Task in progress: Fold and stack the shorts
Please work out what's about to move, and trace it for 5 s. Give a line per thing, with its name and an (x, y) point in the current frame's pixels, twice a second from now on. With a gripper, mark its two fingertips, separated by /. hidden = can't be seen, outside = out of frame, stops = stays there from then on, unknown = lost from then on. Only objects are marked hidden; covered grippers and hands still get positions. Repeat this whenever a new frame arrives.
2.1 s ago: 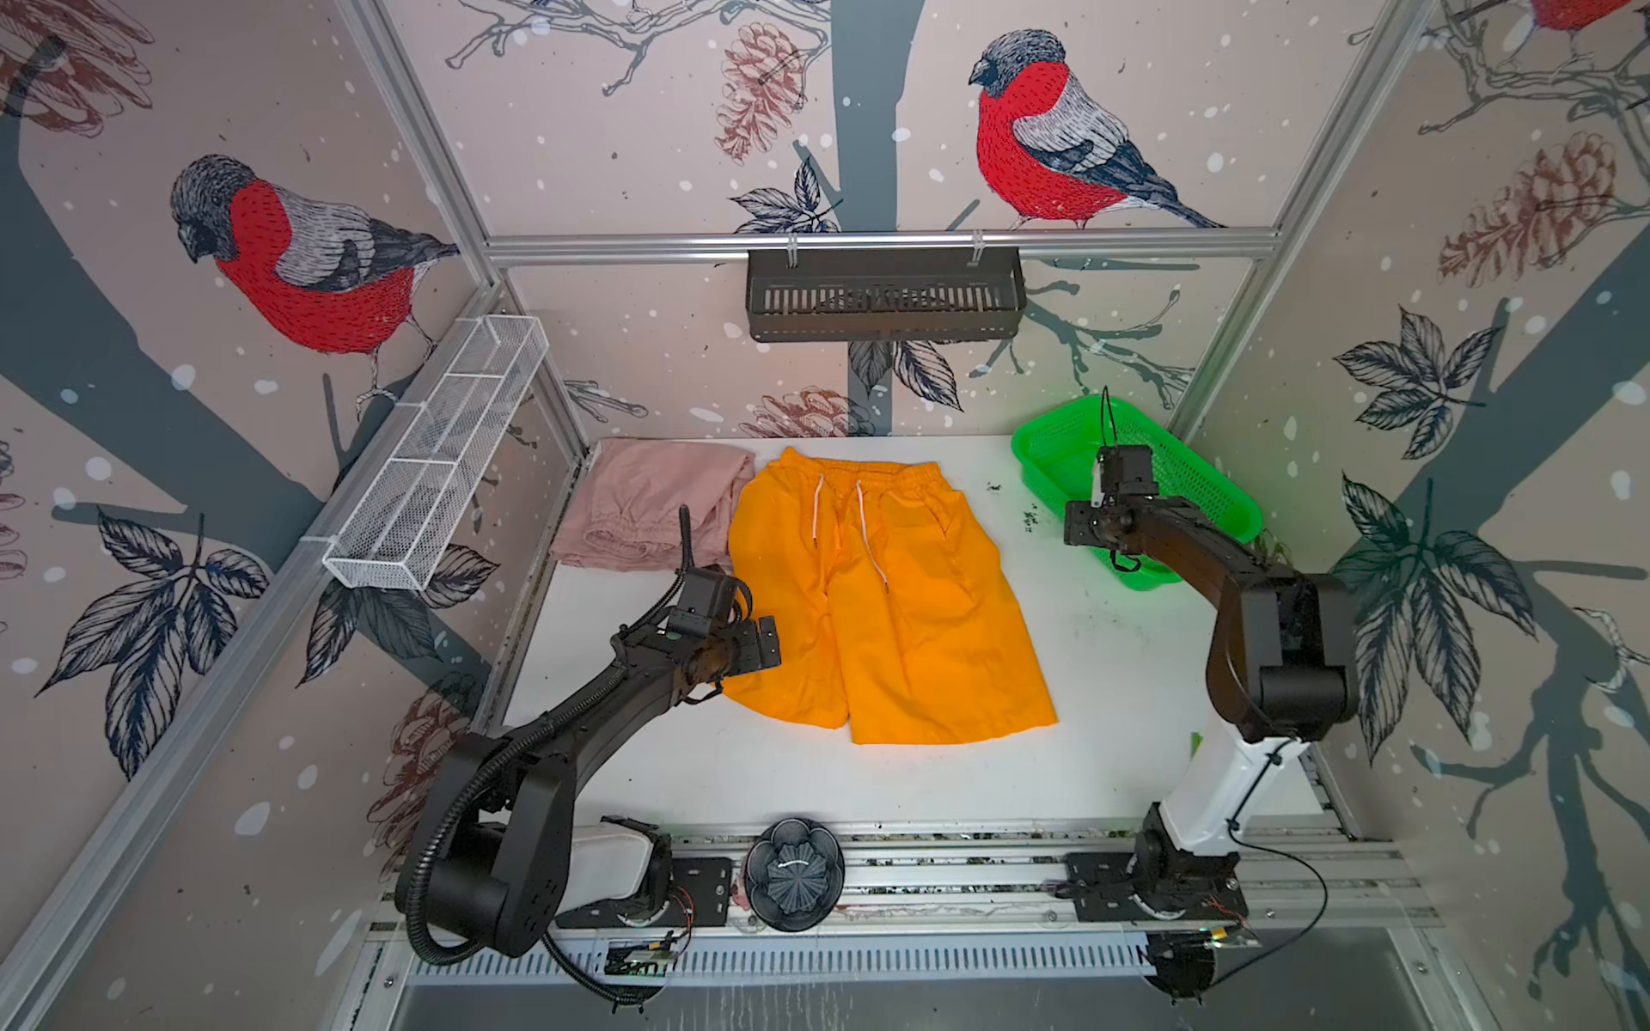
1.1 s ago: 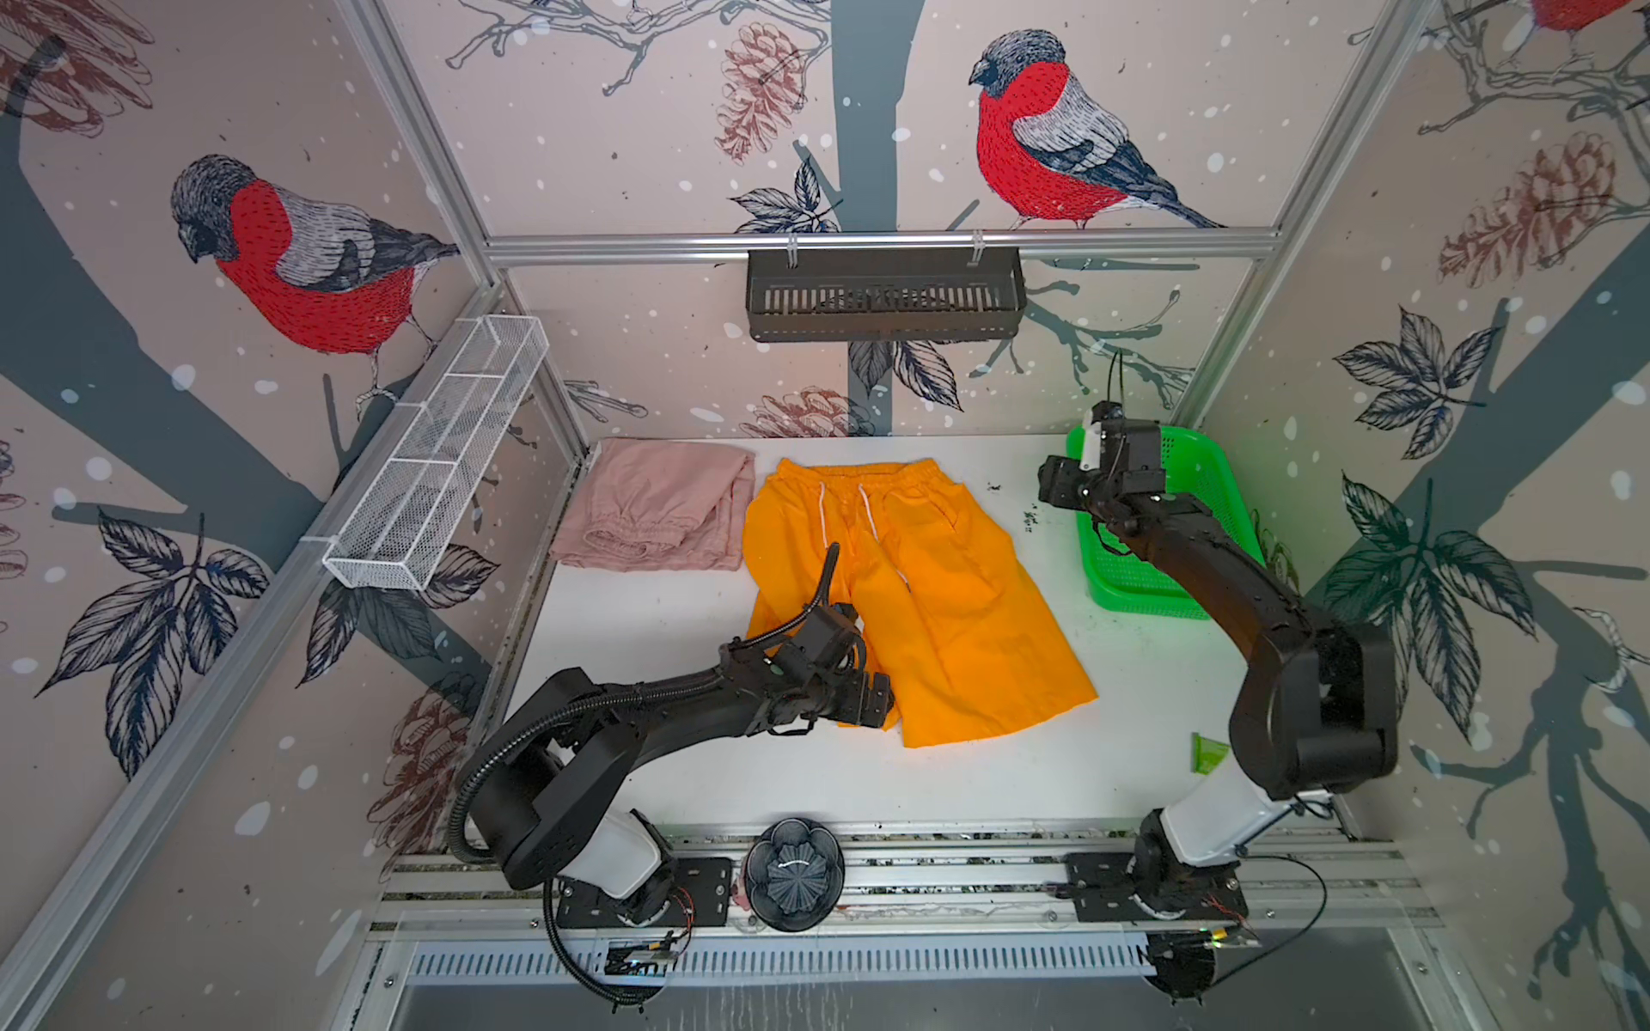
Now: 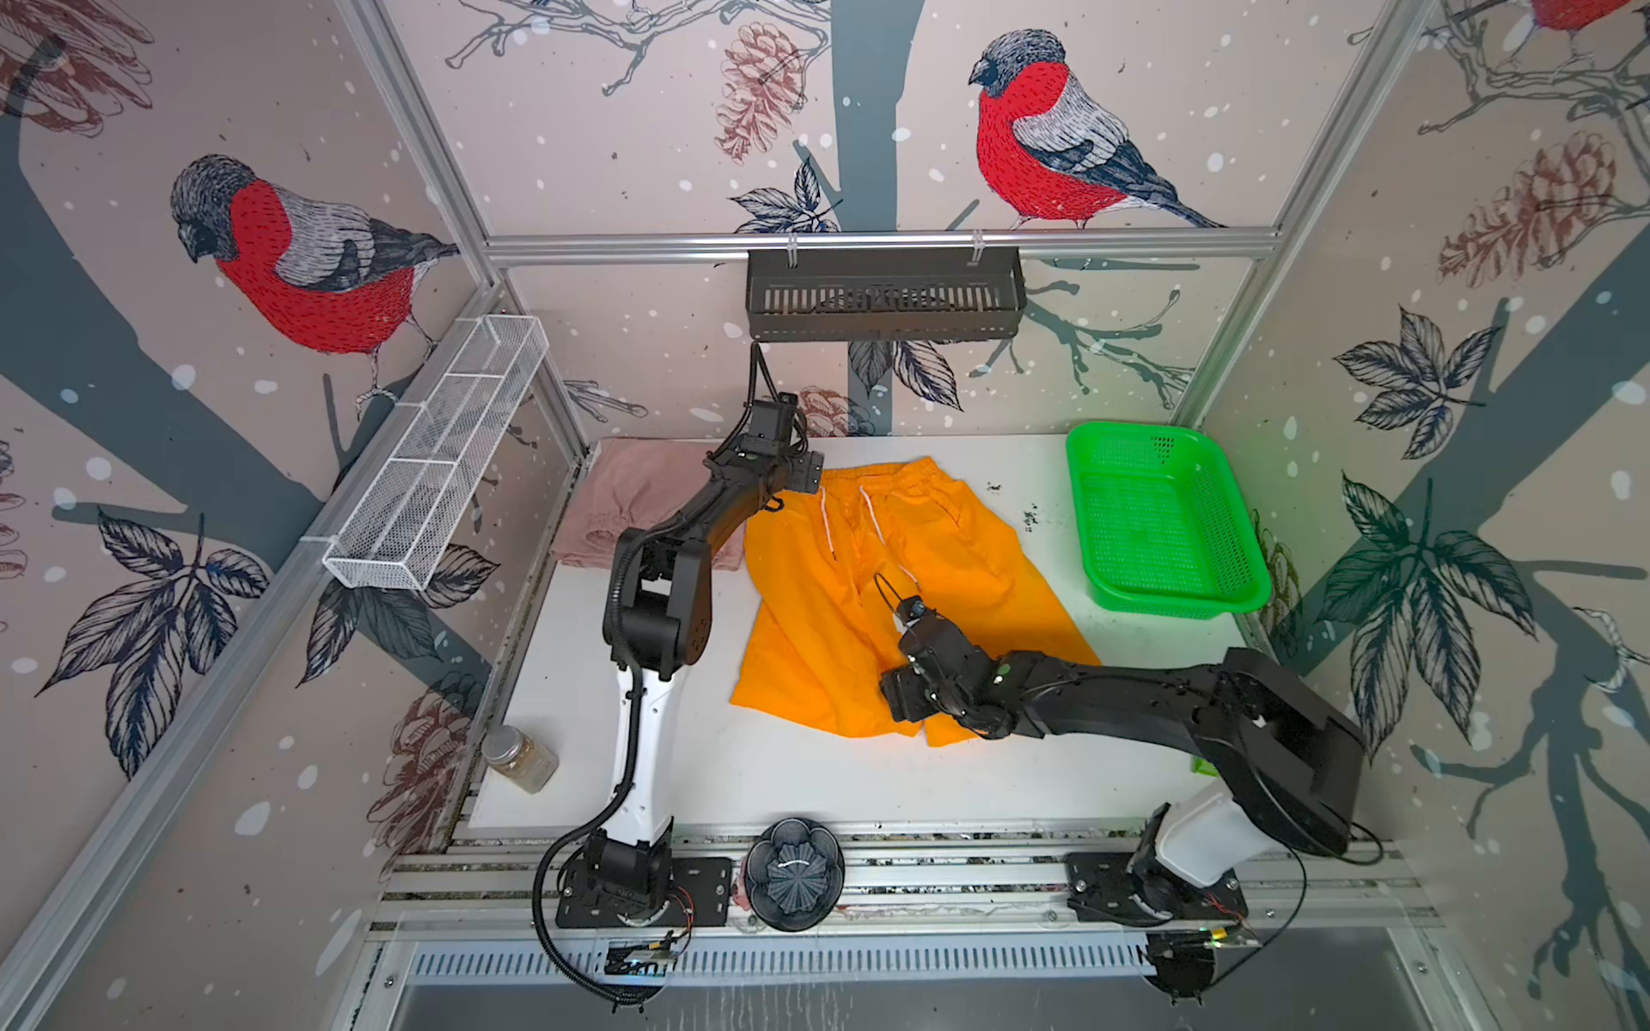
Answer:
orange shorts: (892, 606) (903, 603) (903, 590) (876, 577) (876, 573) (876, 574) (874, 579) (872, 584) (871, 585) (878, 569) (885, 555)
robot's left gripper: (761, 456)/(811, 466) (785, 484)/(790, 486) (755, 461)/(756, 461) (723, 470)/(725, 470) (721, 472)/(723, 472) (721, 473)/(722, 473) (713, 496)/(722, 496) (674, 538)/(735, 530) (657, 554)/(716, 535) (711, 595)/(712, 595) (722, 656)/(744, 645)
robot's right gripper: (883, 686)/(927, 669) (910, 691)/(937, 682) (938, 672)/(963, 665) (933, 619)/(968, 610) (840, 732)/(867, 696) (807, 735)/(817, 715) (886, 781)/(901, 757) (971, 656)/(1013, 655) (953, 683)/(979, 684) (981, 629)/(982, 629) (1003, 587)/(1029, 592)

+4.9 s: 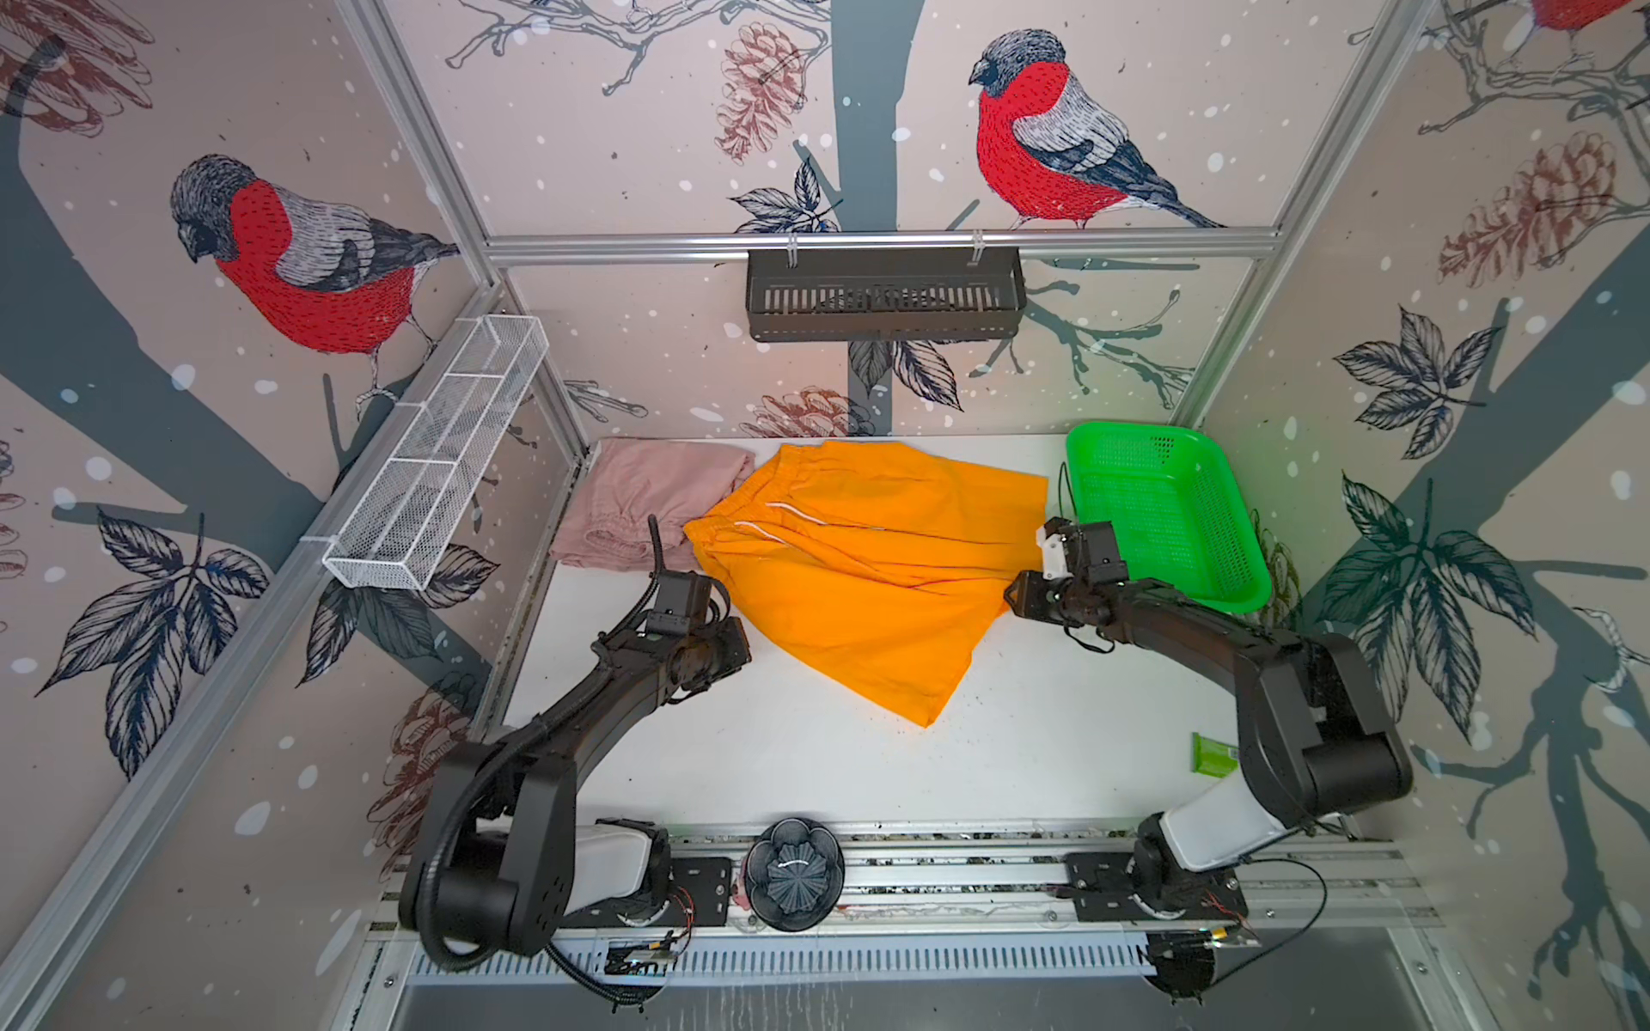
orange shorts: (884, 554) (887, 556) (887, 554) (897, 557) (925, 575) (925, 575) (925, 575) (924, 572) (918, 562) (918, 559) (905, 598)
robot's left gripper: (739, 652)/(742, 651) (662, 573)/(713, 542) (673, 551)/(712, 535) (693, 560)/(696, 559) (695, 639)/(712, 628) (701, 634)/(744, 600) (716, 628)/(752, 598) (736, 617)/(748, 610) (729, 607)/(732, 606) (711, 582)/(714, 581) (692, 608)/(696, 607)
robot's right gripper: (1004, 595)/(1026, 599) (940, 708)/(978, 705) (905, 710)/(944, 708) (945, 714)/(946, 714) (1025, 705)/(1045, 714) (1023, 705)/(1051, 728) (1000, 730)/(1023, 761) (1031, 721)/(1038, 732) (1061, 663)/(1062, 664) (1098, 603)/(1099, 604) (1096, 591)/(1098, 591)

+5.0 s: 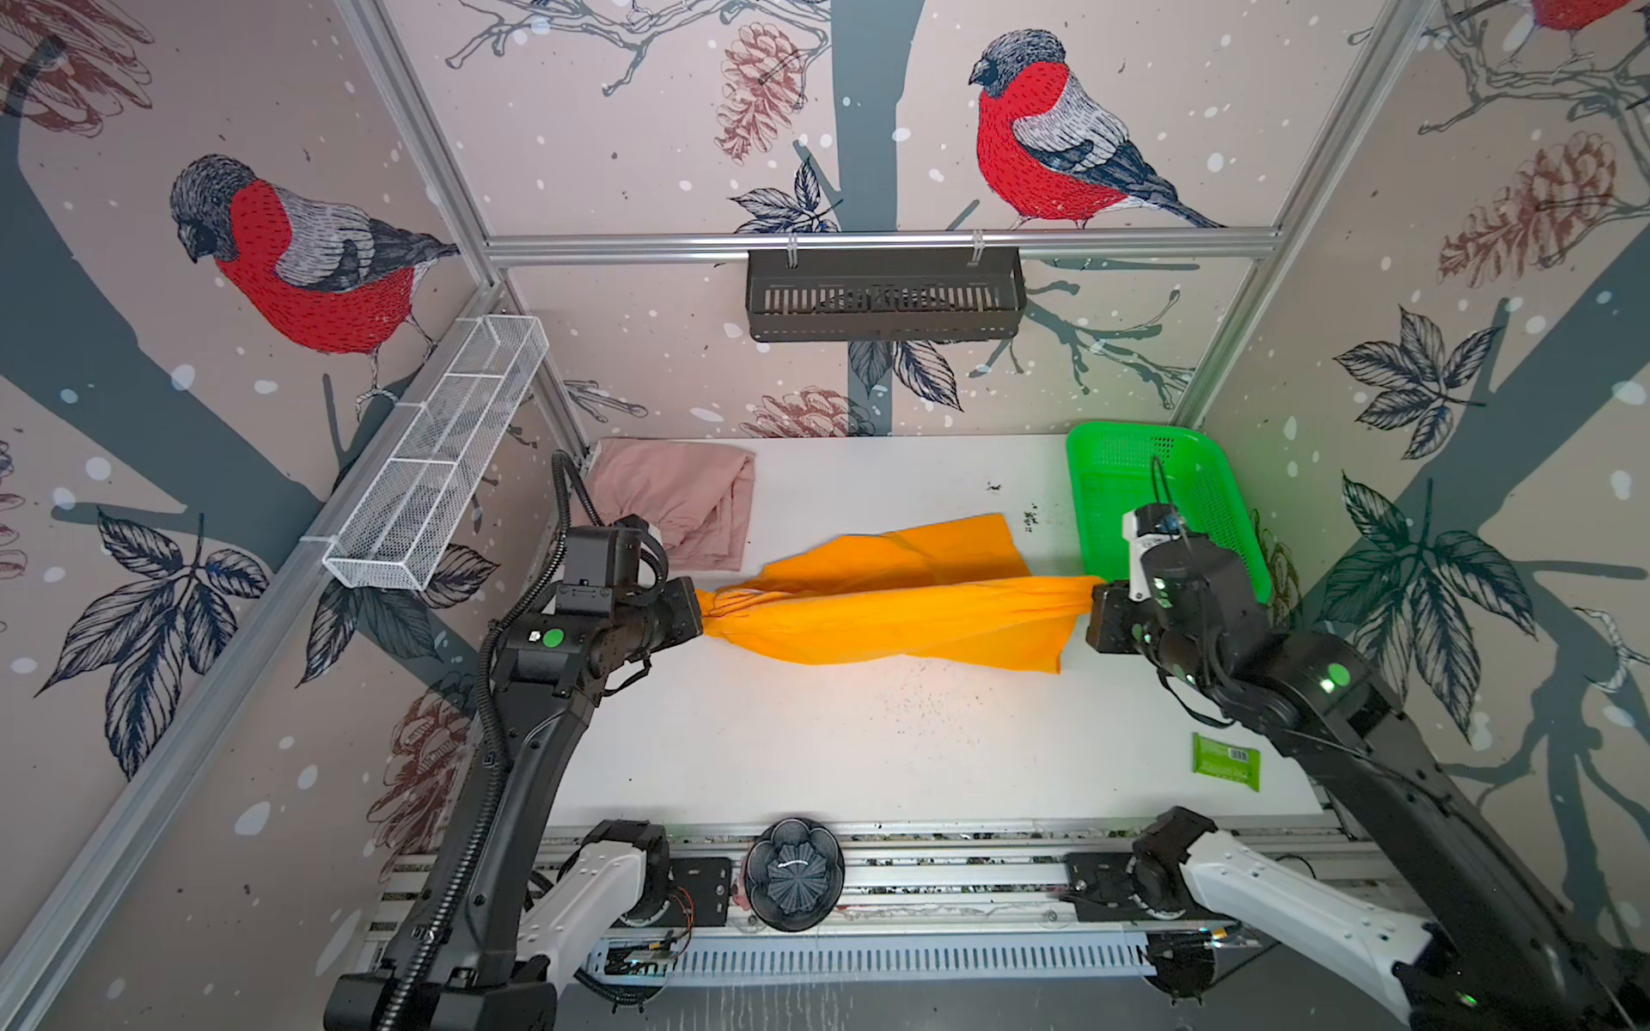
robot's left gripper: (692, 608)/(696, 607) (689, 635)/(693, 634) (706, 612)/(710, 611) (726, 607)/(730, 606) (767, 645)/(770, 644) (706, 626)/(710, 625) (709, 627)/(712, 625) (669, 609)/(724, 582) (685, 662)/(730, 631) (697, 663)/(732, 640) (714, 645)/(716, 644)
robot's right gripper: (1096, 591)/(1098, 591) (1098, 580)/(1099, 580) (1080, 536)/(1081, 536) (1062, 531)/(1063, 531) (1060, 587)/(1061, 587) (1049, 518)/(1051, 518) (1019, 518)/(1020, 518) (990, 502)/(1017, 501) (1010, 548)/(1047, 549) (1020, 620)/(1048, 623) (1030, 606)/(1031, 606)

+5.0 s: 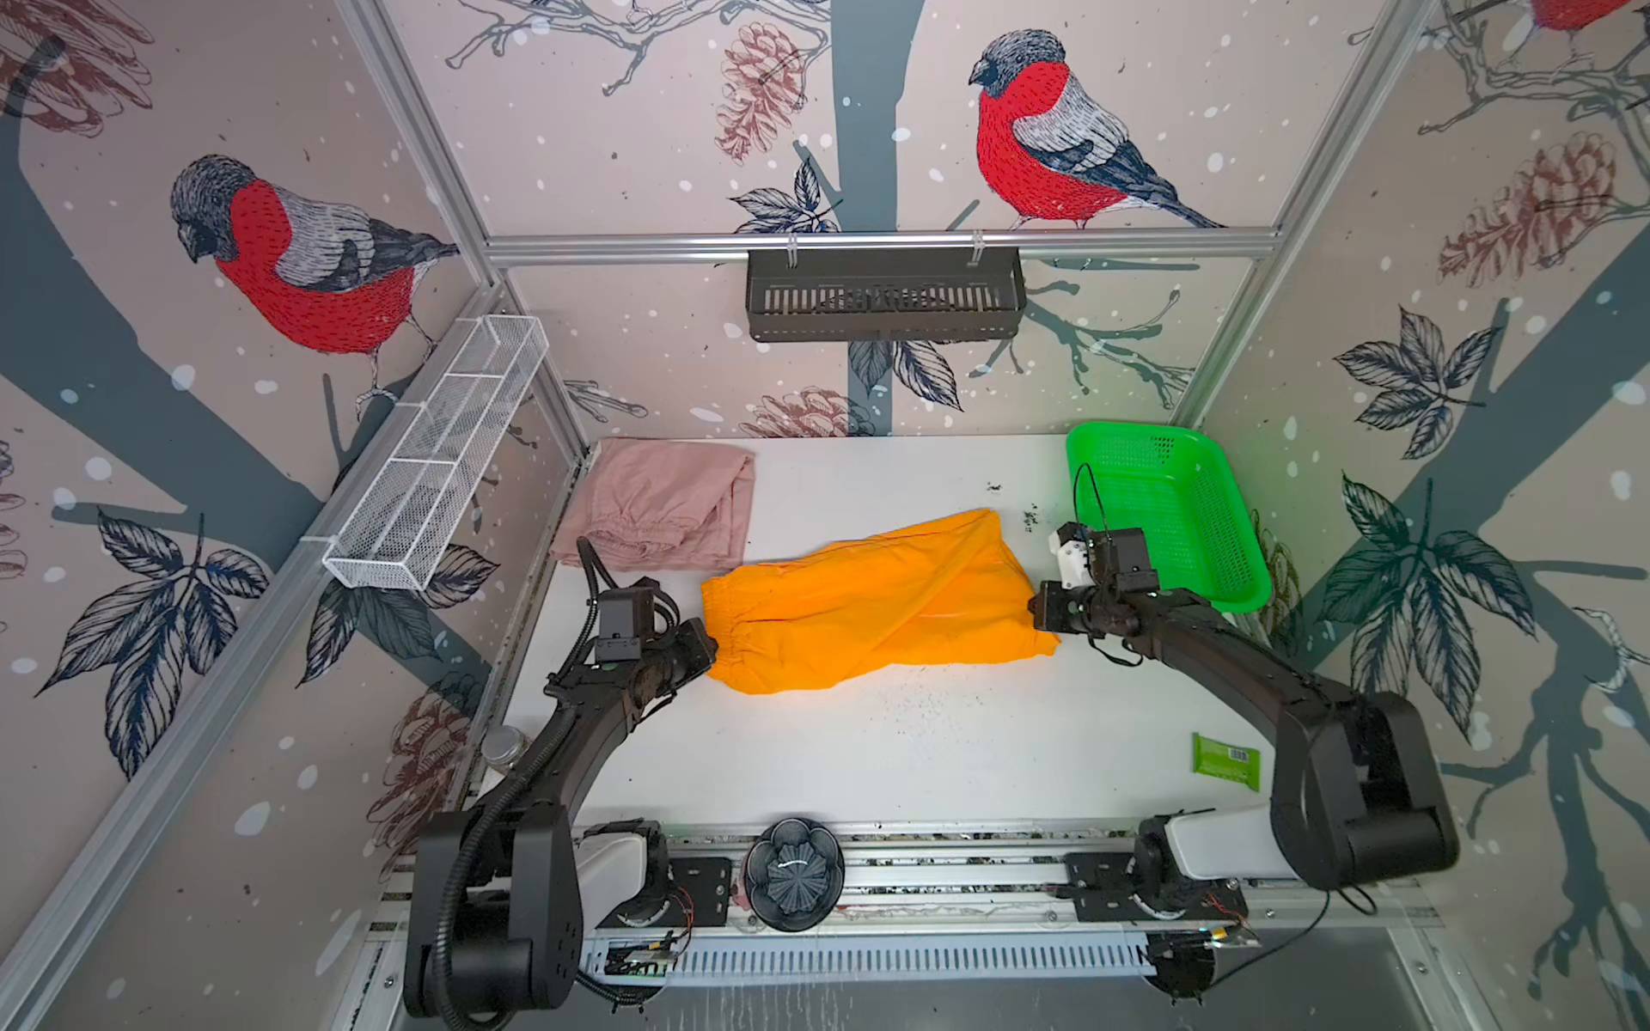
orange shorts: (887, 608) (890, 637) (890, 637) (891, 633) (893, 640) stops
robot's left gripper: (714, 645)/(716, 644) (710, 664)/(713, 662) (689, 655)/(730, 628) (718, 654)/(719, 653) (712, 655)/(714, 654) (677, 636)/(726, 605) (732, 632)/(775, 609) (727, 646)/(770, 626) (717, 636)/(764, 619) (720, 693)/(763, 667) (722, 684)/(766, 661)
robot's right gripper: (1030, 606)/(1031, 606) (1042, 656)/(1056, 661) (1026, 623)/(1053, 630) (1024, 627)/(1026, 627) (1045, 642)/(1046, 643) (1036, 613)/(1067, 620) (959, 596)/(980, 598) (972, 611)/(997, 616) (924, 610)/(951, 605) (994, 702)/(1025, 713) (1033, 682)/(1064, 703)

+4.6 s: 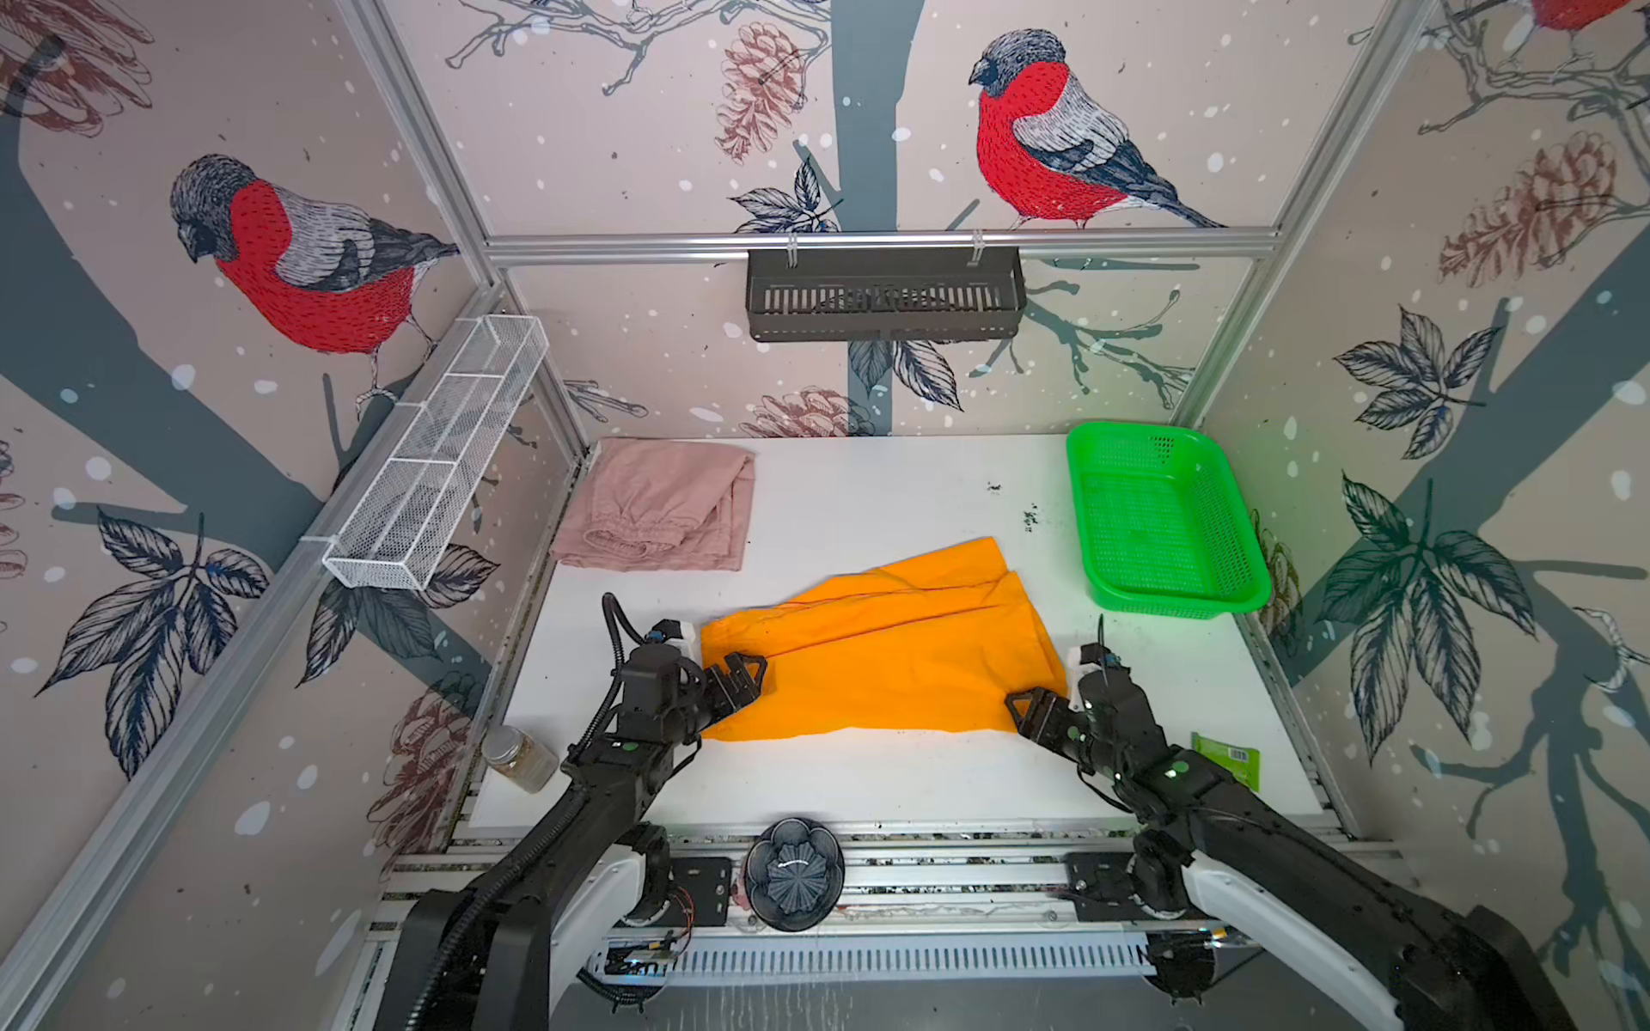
orange shorts: (892, 652) (896, 651) (899, 649) (897, 647) (899, 647) (902, 644) (913, 636) (911, 635) (902, 640) (895, 642) (861, 637)
robot's left gripper: (719, 690)/(763, 664) (725, 680)/(769, 657) (681, 599)/(735, 572) (611, 548)/(674, 522) (598, 572)/(660, 545) (605, 587)/(664, 558) (645, 637)/(694, 602) (696, 670)/(727, 629) (717, 661)/(747, 623) (731, 644)/(733, 642) (707, 582)/(711, 580)
robot's right gripper: (1008, 700)/(1039, 715) (1042, 671)/(1073, 693) (947, 576)/(986, 570) (749, 727)/(767, 673) (731, 751)/(738, 693) (740, 716)/(746, 675) (769, 671)/(771, 668) (767, 669)/(768, 666) (745, 683)/(746, 680) (741, 694)/(747, 679) (829, 623)/(838, 609)

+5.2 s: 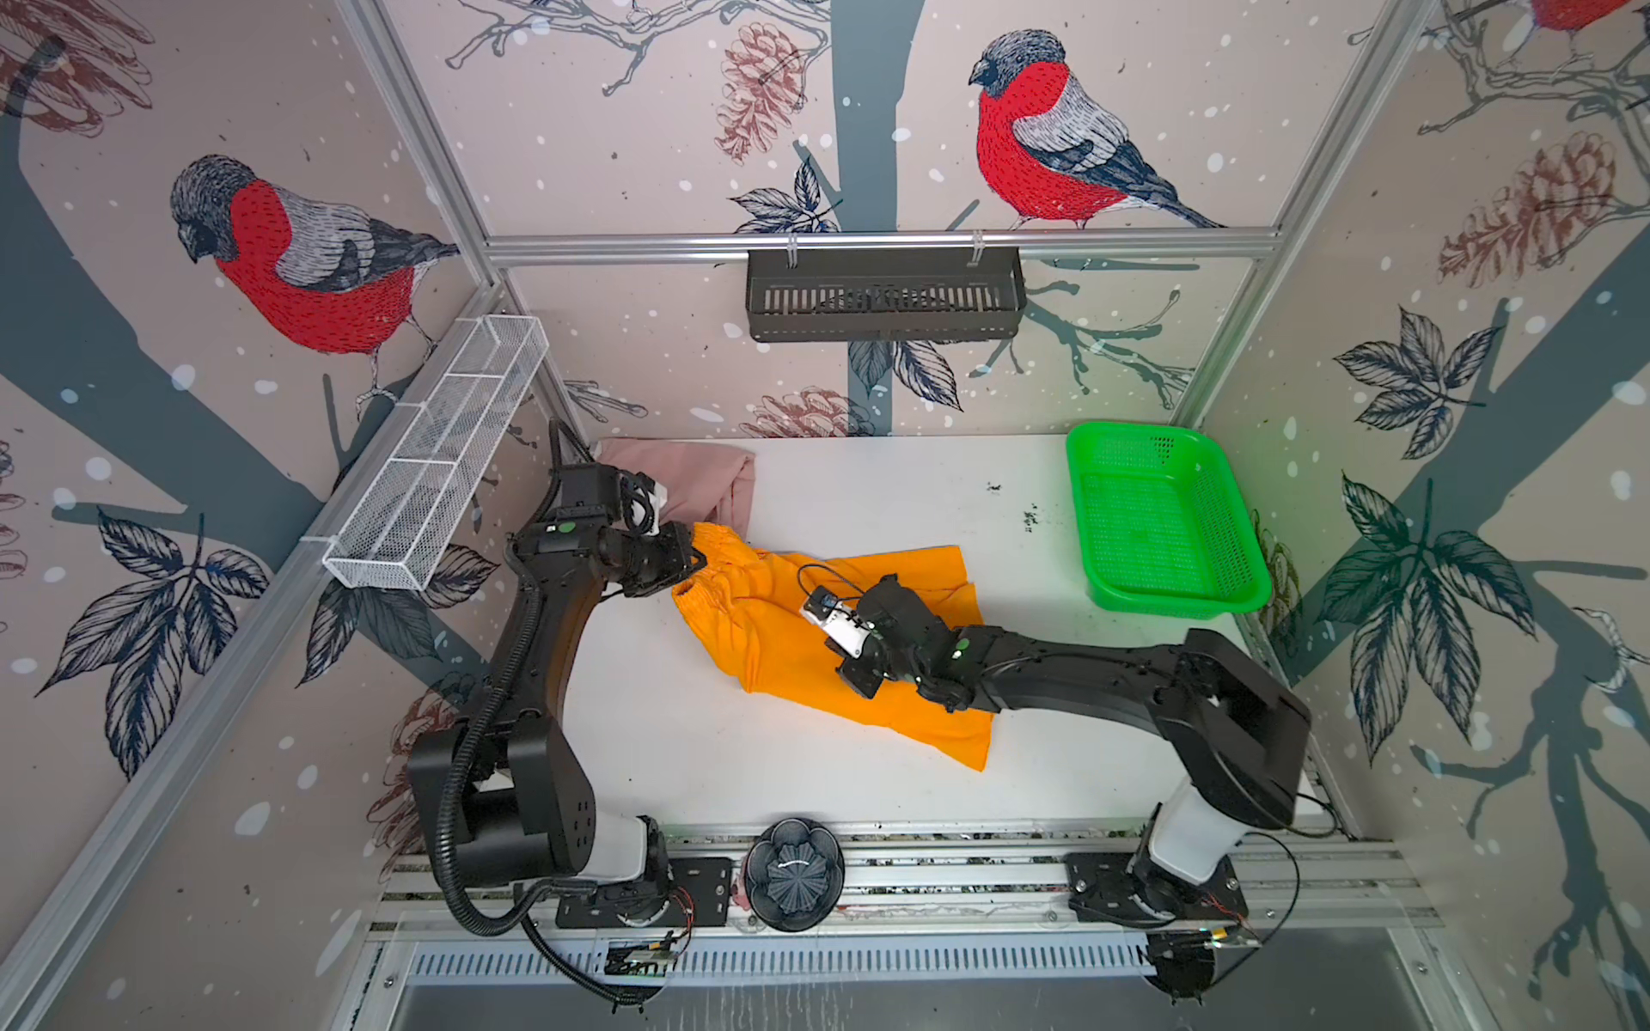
orange shorts: (841, 634) (822, 629) (824, 630) (829, 631) (837, 631) (846, 632) (865, 638) (897, 657) (918, 660) stops
robot's left gripper: (701, 562)/(705, 560) (695, 539)/(699, 537) (700, 529)/(704, 528) (743, 529)/(748, 528) (767, 531)/(772, 530) (770, 526)/(775, 525) (825, 543)/(830, 542) (899, 592)/(904, 593) (934, 631)/(964, 636) (902, 557)/(966, 566) (914, 633)/(948, 646)
robot's right gripper: (826, 646)/(827, 644) (765, 704)/(768, 695) (813, 636)/(817, 631) (822, 642)/(823, 642) (785, 661)/(786, 661) (804, 643)/(815, 630) (929, 726)/(931, 724) (941, 740)/(943, 739) (927, 742)/(942, 732) (976, 682)/(996, 672) (956, 575)/(976, 571)

